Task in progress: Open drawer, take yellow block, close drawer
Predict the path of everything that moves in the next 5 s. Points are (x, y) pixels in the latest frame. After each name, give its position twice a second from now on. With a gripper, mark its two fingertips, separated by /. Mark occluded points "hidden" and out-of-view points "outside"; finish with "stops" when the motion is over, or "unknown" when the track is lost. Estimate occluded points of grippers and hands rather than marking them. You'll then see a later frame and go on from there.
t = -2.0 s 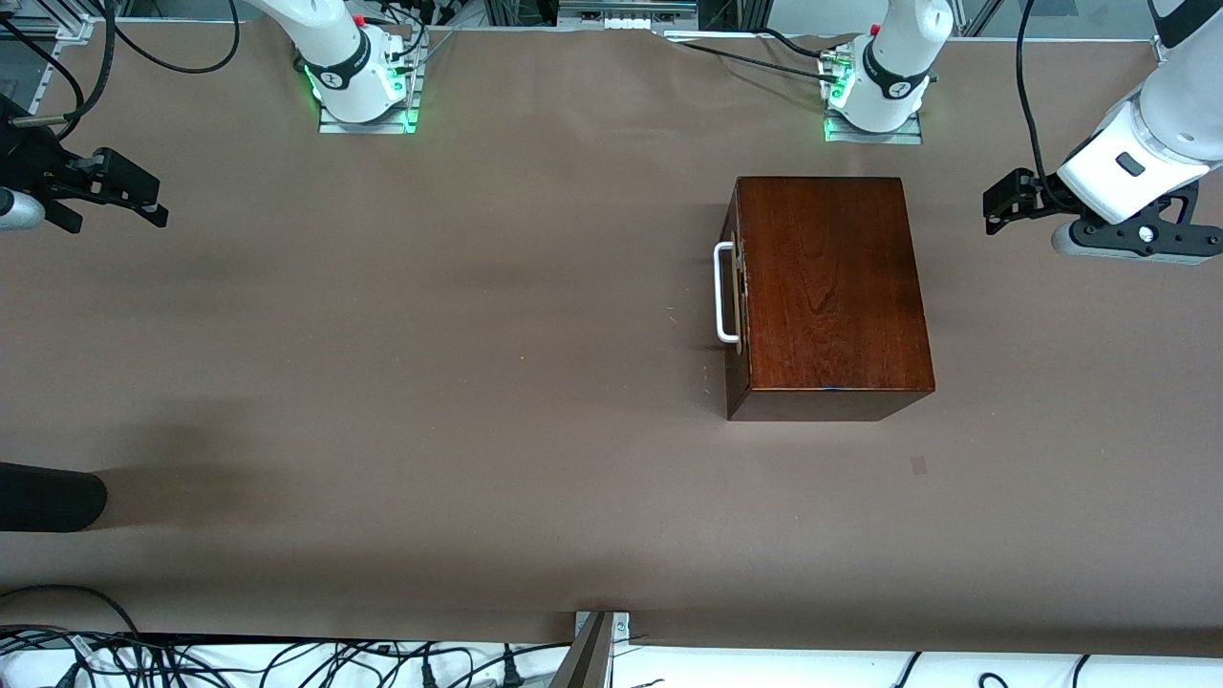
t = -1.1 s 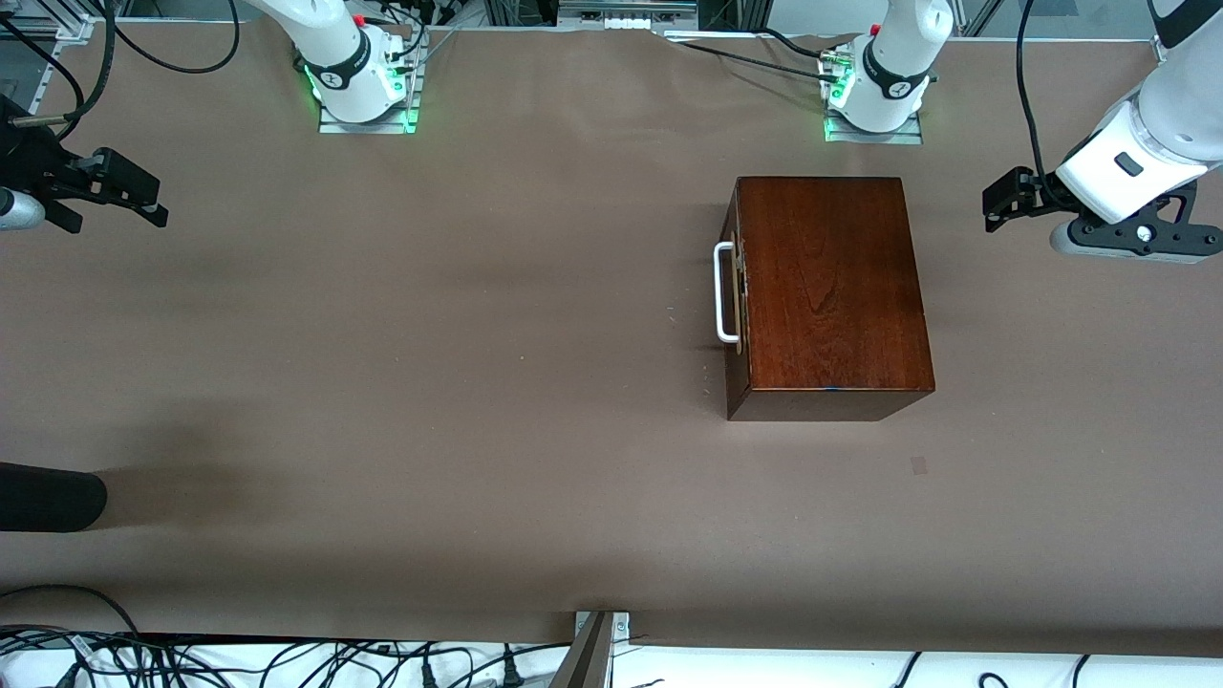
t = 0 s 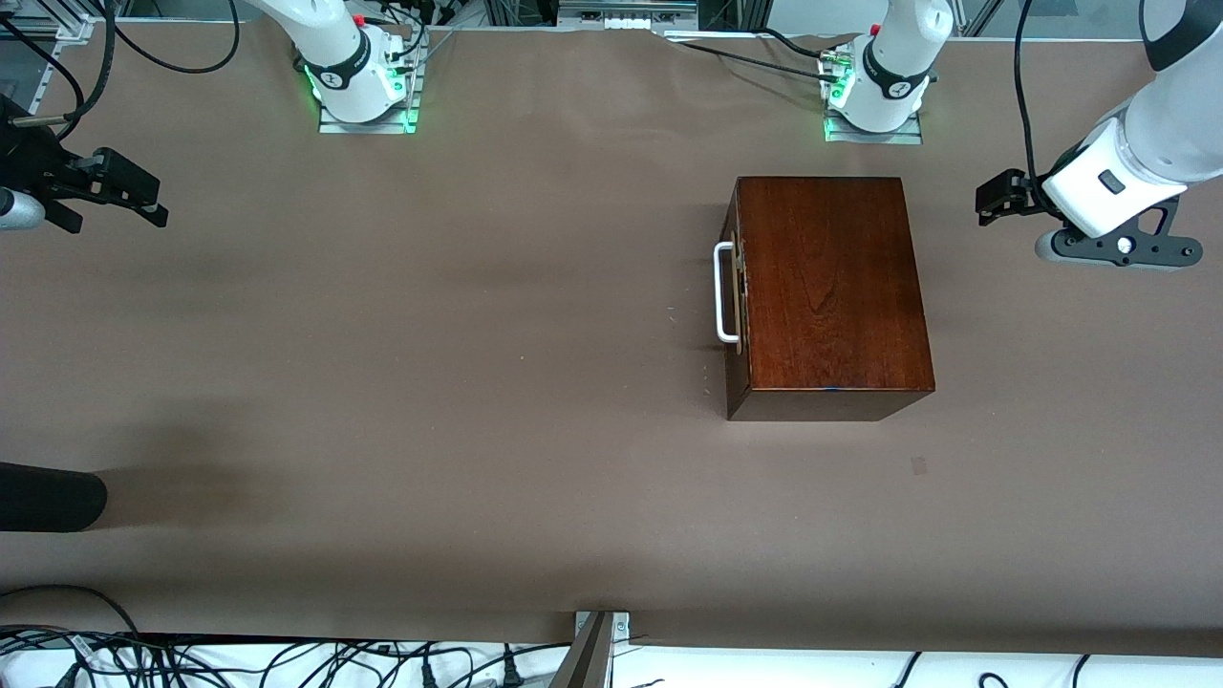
wooden drawer with white handle: (812, 294) (812, 294) (812, 294) (812, 294) (812, 294) (812, 294) (812, 294) (812, 294) (807, 294) (798, 294) (787, 294)
robot's left gripper: (984, 216)/(1062, 222) (959, 214)/(1036, 225) (820, 220)/(892, 232) (720, 248)/(785, 254) (660, 264)/(717, 263) (660, 272)/(713, 270) (670, 272)/(722, 269) (675, 280)/(726, 277) (671, 286)/(721, 282) (663, 292)/(714, 288) (645, 301)/(696, 299)

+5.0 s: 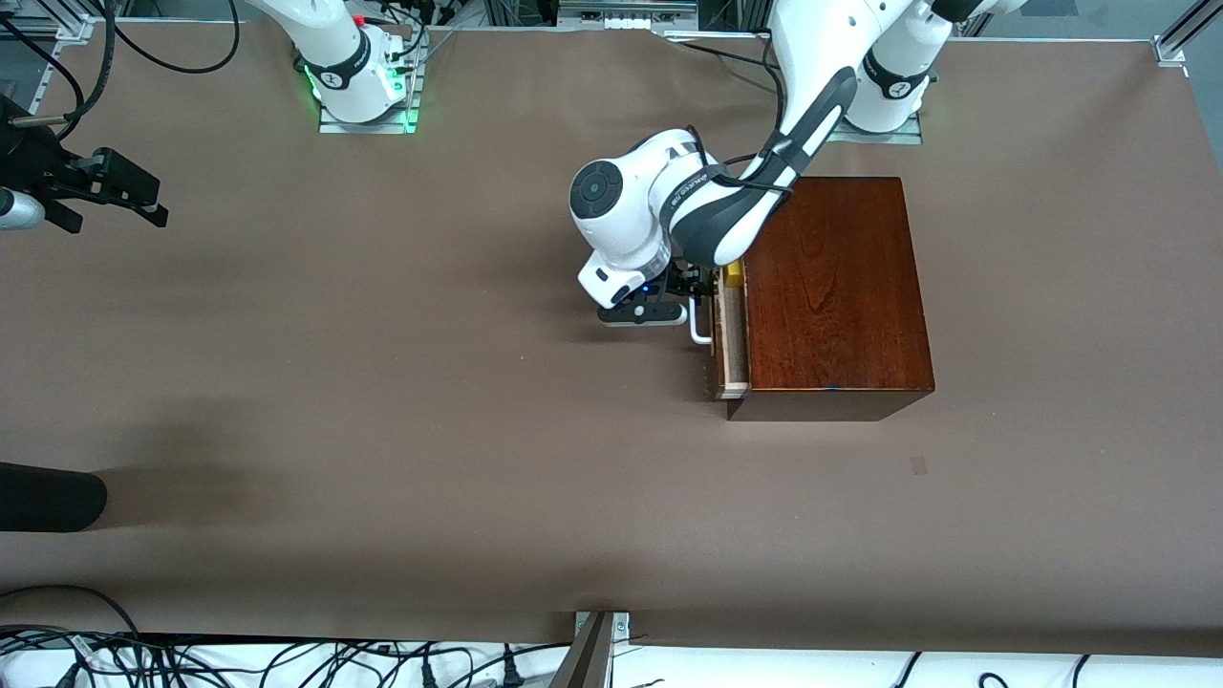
wooden drawer with white handle: (787, 294) (770, 294) (757, 294) (750, 294) stops
yellow block: (741, 266) (725, 266) (712, 266) (705, 266) stops
robot's left gripper: (645, 301)/(696, 299) (625, 303)/(676, 299) (609, 304)/(660, 300) (601, 306)/(654, 300) (621, 286)/(677, 282) (712, 259)/(783, 263) (859, 225)/(939, 233) (953, 226)/(1026, 237) (957, 230)/(1029, 240) (985, 232)/(1057, 244) (1004, 244)/(1076, 253)
robot's right gripper: (82, 226)/(161, 220) (80, 226)/(159, 222) (80, 226)/(158, 222) (80, 226)/(159, 222) (80, 226)/(159, 222) (92, 230)/(170, 224) (200, 237)/(274, 220) (436, 232)/(493, 195) (632, 248)/(665, 200) (694, 245)/(706, 197) (695, 267)/(696, 220)

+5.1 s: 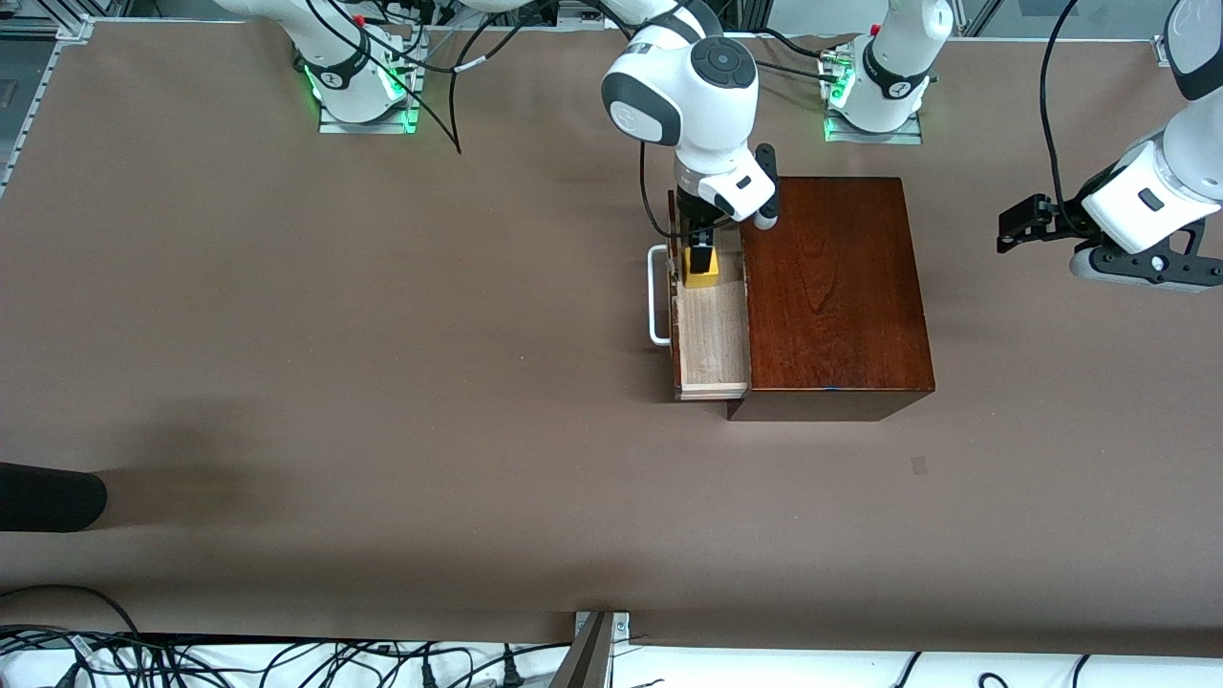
yellow block: (701, 266) (701, 266) (702, 264) (702, 258) (694, 256) (543, 312) (392, 368) (292, 383) (313, 361) (334, 349) (339, 345)
robot's left gripper: (1001, 245)/(1073, 254) (1000, 251)/(1072, 261) (1002, 272)/(1075, 283) (999, 280)/(1073, 292) (999, 281)/(1072, 293) (993, 280)/(1066, 293) (900, 251)/(969, 287) (740, 195)/(788, 246) (616, 220)/(635, 275) (606, 249)/(610, 302) (626, 263)/(623, 313)
robot's right gripper: (697, 271)/(697, 225) (700, 284)/(700, 238) (697, 286)/(696, 253) (698, 286)/(698, 260) (694, 270)/(697, 239) (599, 296)/(614, 261) (397, 382)/(429, 348) (270, 384)/(303, 368) (301, 362)/(332, 357) (322, 347)/(350, 345) (325, 345)/(356, 343)

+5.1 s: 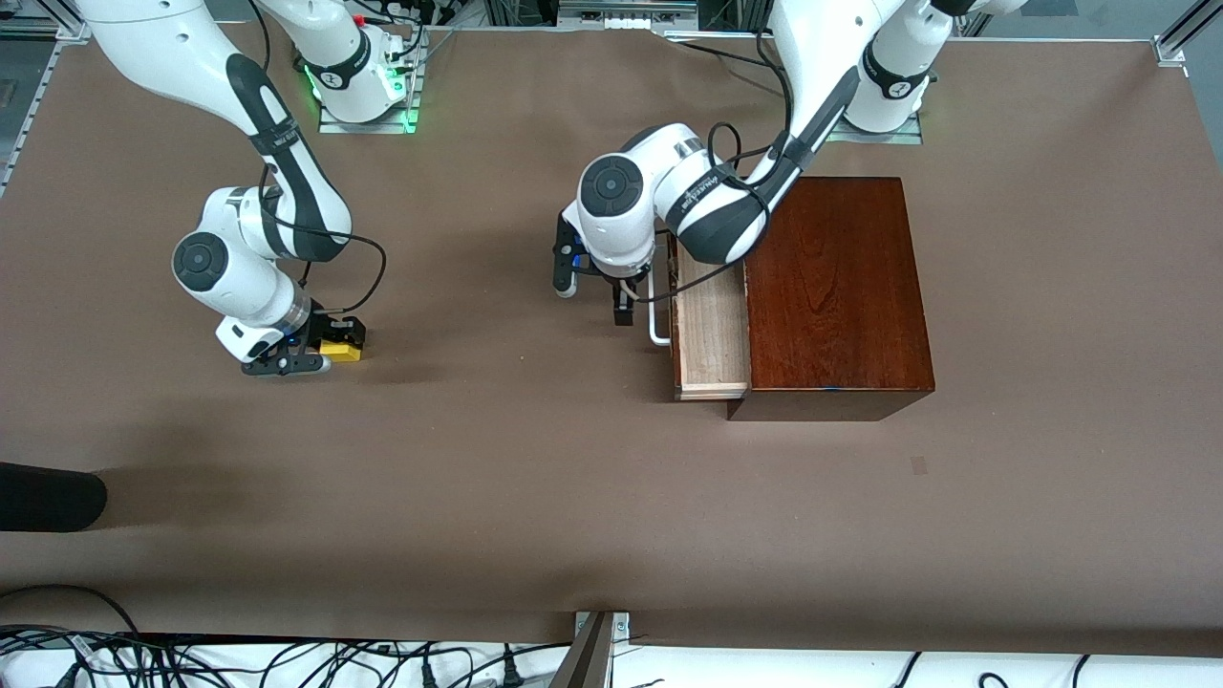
wooden drawer with white handle: (747, 294) (763, 294) (794, 294) (805, 294) stops
robot's left gripper: (628, 264)/(626, 314) (659, 265)/(658, 316) (689, 269)/(691, 321) (702, 274)/(703, 326) (709, 271)/(710, 323) (710, 270)/(712, 322) (709, 271)/(712, 324) (711, 241)/(734, 296) (806, 241)/(854, 294) (945, 223)/(1016, 269) (972, 278)/(1046, 297)
robot's right gripper: (321, 347)/(356, 345) (267, 329)/(322, 324) (186, 260)/(254, 251) (130, 241)/(206, 233) stops

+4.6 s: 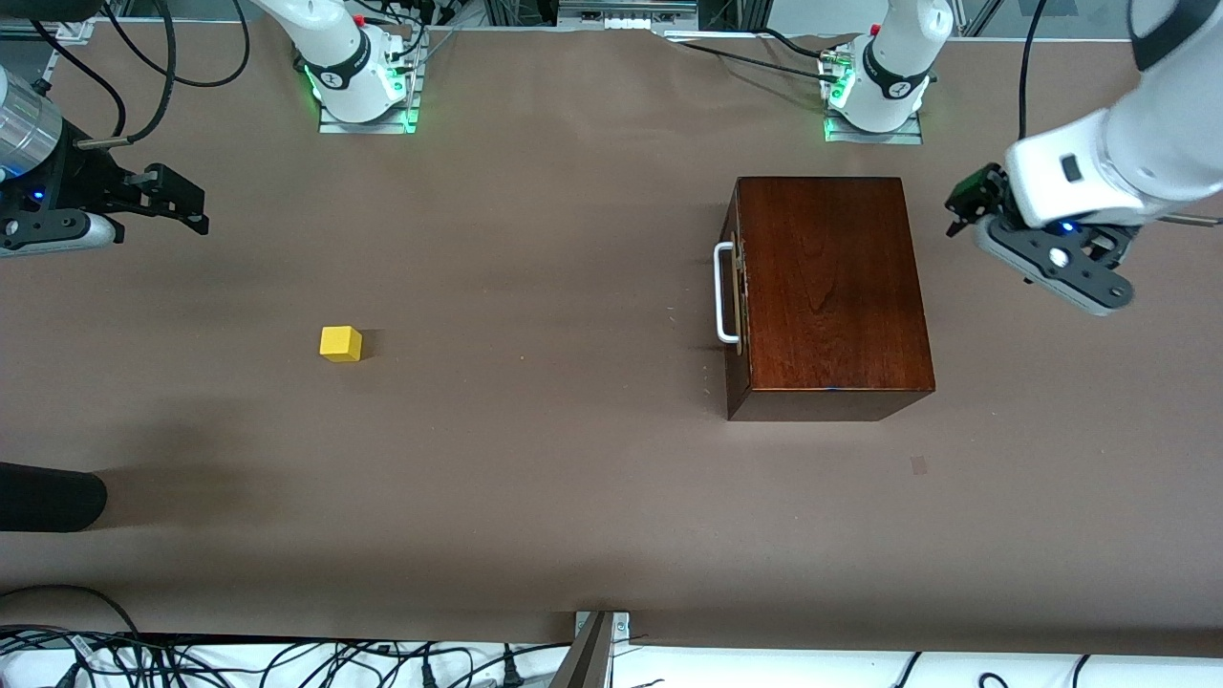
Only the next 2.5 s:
robot's left gripper: (956, 229)/(1027, 272) (978, 272)/(1051, 287) (984, 238)/(1056, 243) (992, 241)/(1067, 245) (994, 250)/(1069, 254) (994, 257)/(1070, 260)

